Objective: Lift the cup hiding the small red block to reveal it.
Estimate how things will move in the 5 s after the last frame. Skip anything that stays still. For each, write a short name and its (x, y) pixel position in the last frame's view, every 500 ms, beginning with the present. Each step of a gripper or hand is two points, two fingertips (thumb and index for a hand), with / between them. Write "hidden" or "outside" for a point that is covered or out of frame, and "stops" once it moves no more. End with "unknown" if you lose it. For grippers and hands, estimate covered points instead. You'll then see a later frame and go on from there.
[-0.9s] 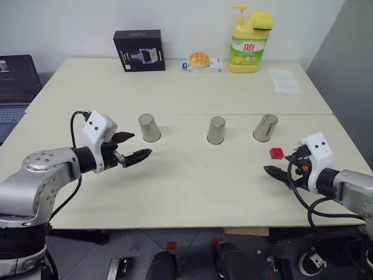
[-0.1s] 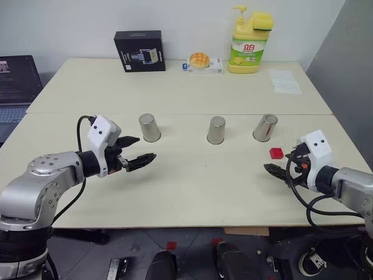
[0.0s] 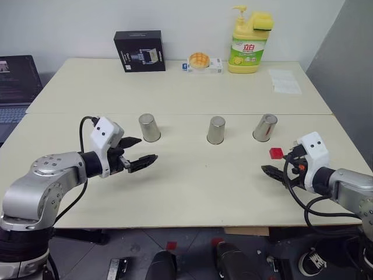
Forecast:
steel cup: (265, 128) (267, 130) (276, 142) (263, 126) (230, 122) (217, 129) (221, 129) (223, 129) (229, 127) (229, 129) (226, 129)
steel cup: (216, 130) (216, 130) (216, 130) (217, 130) (247, 128) (268, 127) (272, 128) stops
left gripper: (142, 140)/(158, 156) (147, 140)/(162, 157) (153, 139)/(168, 157) (156, 137)/(170, 156) (157, 137)/(170, 155) (169, 133)/(183, 151) (199, 124)/(215, 139) (215, 120)/(232, 134) (224, 120)/(231, 124) (224, 115)/(229, 119) (215, 106)/(230, 116)
right gripper: (261, 167)/(283, 156) (263, 163)/(285, 154) (267, 162)/(288, 153) (270, 161)/(292, 151) (272, 161)/(294, 152) (266, 163)/(288, 152) (252, 165)/(272, 150) (250, 169)/(272, 152) (251, 167)/(275, 151) stops
hand on the left: outside outside (293, 148)/(268, 150) (272, 131)/(252, 129) (238, 129)/(219, 129) (225, 135)/(199, 132) outside outside outside outside outside
hand on the right: outside outside outside (224, 125)/(208, 132) (254, 125)/(237, 130) (296, 130)/(284, 134) (351, 142)/(354, 147) outside outside (361, 142)/(364, 146) (366, 142)/(368, 148)

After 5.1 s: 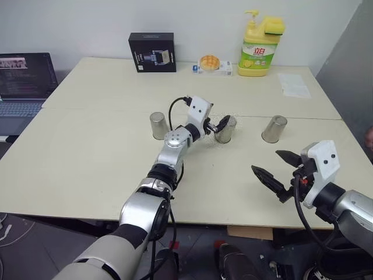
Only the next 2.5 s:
steel cup: (226, 129) (225, 129) (227, 129) (221, 124) (204, 121) (203, 125)
left gripper: (213, 104)/(230, 116) (219, 120)/(237, 134) (225, 118)/(240, 129) (219, 115)/(231, 120) (200, 109)/(214, 114) (198, 101)/(218, 108)
hand on the right: (367, 142)/(369, 148) outside outside outside (358, 140)/(361, 145) outside

